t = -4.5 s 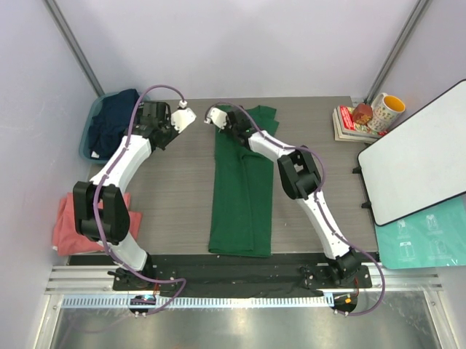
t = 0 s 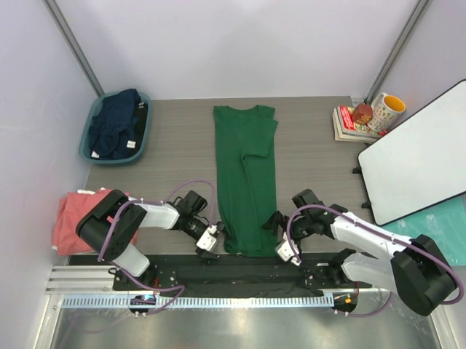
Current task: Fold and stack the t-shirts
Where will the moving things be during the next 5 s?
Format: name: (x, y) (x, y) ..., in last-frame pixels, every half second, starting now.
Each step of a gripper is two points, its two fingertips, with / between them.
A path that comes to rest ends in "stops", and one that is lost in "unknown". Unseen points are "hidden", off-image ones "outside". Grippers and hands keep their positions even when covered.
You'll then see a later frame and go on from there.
robot's left gripper: (231, 237)/(220, 255) (230, 235)/(219, 253) (228, 231)/(218, 250) (227, 227)/(217, 248) (199, 159)/(199, 159) (196, 155)/(195, 175) (212, 192)/(202, 213) (220, 203)/(206, 223) (225, 219)/(211, 241) (224, 219)/(213, 237) (215, 215)/(206, 233)
robot's right gripper: (276, 245)/(262, 228) (278, 245)/(264, 228) (278, 245)/(264, 227) (278, 244)/(264, 226) (278, 243)/(264, 225) (278, 241)/(265, 221) (281, 240)/(268, 219) (281, 240)/(268, 219) (281, 238)/(270, 217) (281, 235)/(270, 214) (279, 232)/(268, 211)

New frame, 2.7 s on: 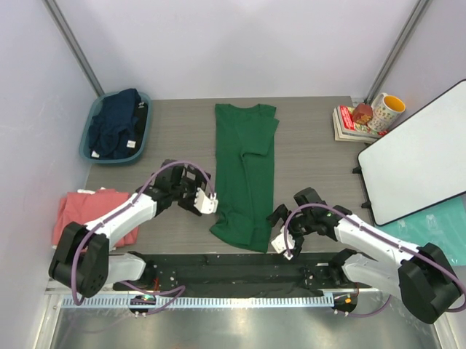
robot's left gripper: (204, 173)/(198, 197) (218, 194)/(206, 213) (220, 215)/(205, 236) (226, 218)/(214, 239) (217, 216)/(207, 233) (219, 217)/(210, 234) (216, 227)/(212, 236) (218, 231)/(215, 237) (218, 235)/(218, 235) (217, 231)/(216, 231) (217, 224)/(216, 224)
robot's right gripper: (280, 240)/(267, 220) (281, 240)/(268, 219) (281, 239)/(269, 218) (282, 237)/(270, 216) (280, 234)/(270, 213) (278, 231)/(268, 210) (278, 228)/(269, 207) (277, 227)/(268, 206) (280, 227)/(271, 206) (285, 245)/(270, 227) (271, 244)/(255, 229)

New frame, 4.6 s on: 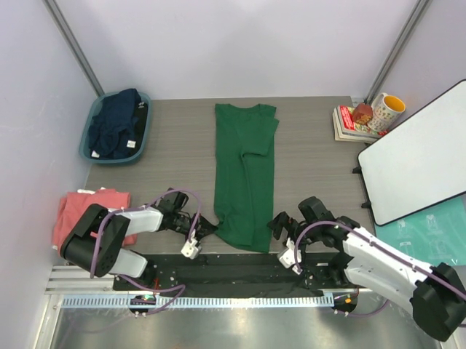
green t-shirt: (244, 177) (244, 175) (245, 174) (245, 170) (245, 163) (245, 157) (245, 153) (245, 148) stops
robot's left gripper: (216, 230)/(216, 230) (217, 223)/(216, 224) (217, 221)/(217, 221) (216, 215)/(216, 215) (217, 208)/(217, 208) (219, 194)/(219, 194) (223, 167)/(222, 167) (223, 151)/(223, 151) (223, 129)/(220, 144) (215, 133)/(213, 148) (217, 195)/(210, 208)
robot's right gripper: (282, 245)/(267, 227) (270, 244)/(255, 229) (259, 239)/(259, 239) (264, 229)/(264, 229) (263, 215)/(263, 215) (264, 193)/(264, 193) (262, 173)/(262, 173) (258, 154)/(258, 154) (264, 147)/(266, 129) (274, 140)/(279, 122) (275, 206)/(269, 187)

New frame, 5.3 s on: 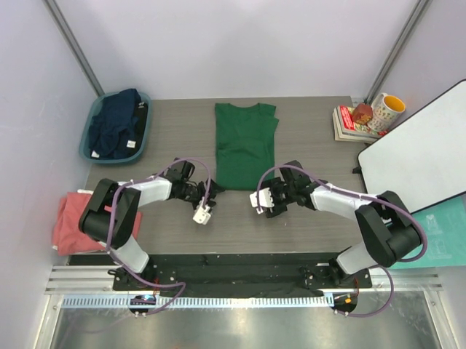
green t-shirt: (245, 147) (246, 146) (246, 145) (243, 153) (236, 172) (238, 177) (238, 172) stops
robot's left gripper: (223, 192)/(215, 204) (227, 181)/(219, 192) (221, 183)/(221, 183) (219, 183)/(219, 183) (212, 195)/(211, 195) (212, 171)/(212, 171) (217, 151)/(217, 152) (210, 127)/(210, 147) (212, 115)/(212, 116) (220, 161)/(220, 161) (207, 176)/(207, 176)
robot's right gripper: (268, 206)/(263, 188) (263, 197)/(259, 180) (262, 186)/(262, 186) (265, 183)/(265, 183) (265, 187)/(265, 187) (258, 167)/(258, 167) (259, 149)/(259, 145) (264, 142)/(267, 122) (257, 149)/(257, 149) (258, 158)/(258, 158) (265, 156)/(265, 156)

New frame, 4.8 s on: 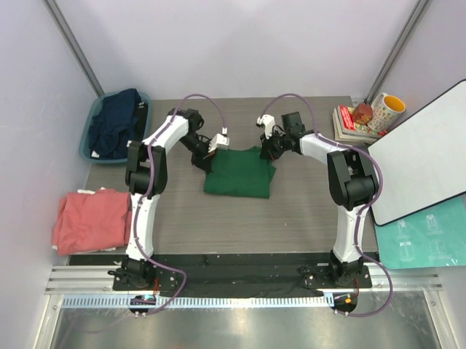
green t-shirt: (239, 173) (239, 172) (239, 172) (239, 172) (239, 172) (239, 172) (240, 171) (241, 170) (242, 170) (241, 170) (229, 173)
robot's left gripper: (211, 172)/(211, 172) (204, 161)/(204, 161) (184, 154)/(197, 163) (181, 148)/(197, 154) (180, 150)/(195, 155) (190, 151)/(204, 149) (202, 157)/(215, 149) (205, 165)/(218, 156) (212, 168)/(226, 160) (222, 164)/(223, 163) (221, 164)/(221, 164)
robot's right gripper: (262, 156)/(262, 156) (268, 155)/(271, 151) (246, 186)/(245, 161) (217, 201)/(212, 178) (207, 191)/(205, 179) (210, 183)/(210, 181) (212, 177)/(212, 175) (213, 169)/(213, 167) (213, 169)/(213, 167) (214, 169)/(214, 167) (219, 177)/(220, 153)

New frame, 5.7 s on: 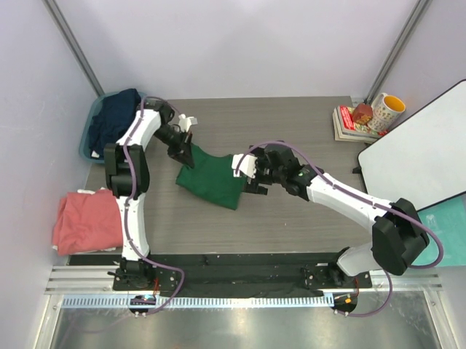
green t-shirt: (211, 177) (175, 180) (145, 193) (127, 202) (106, 204) (89, 205) (82, 210) (93, 213) (91, 212) (89, 213) (87, 214)
robot's left gripper: (193, 166)/(194, 166) (153, 161)/(154, 161) (127, 186)/(127, 187) (109, 197)/(110, 197) (80, 198)/(81, 198) (55, 199)/(56, 199) (46, 207)/(48, 207) (63, 224)/(64, 224) (57, 212)/(58, 212) (39, 201)/(69, 210) (76, 183)/(87, 189)

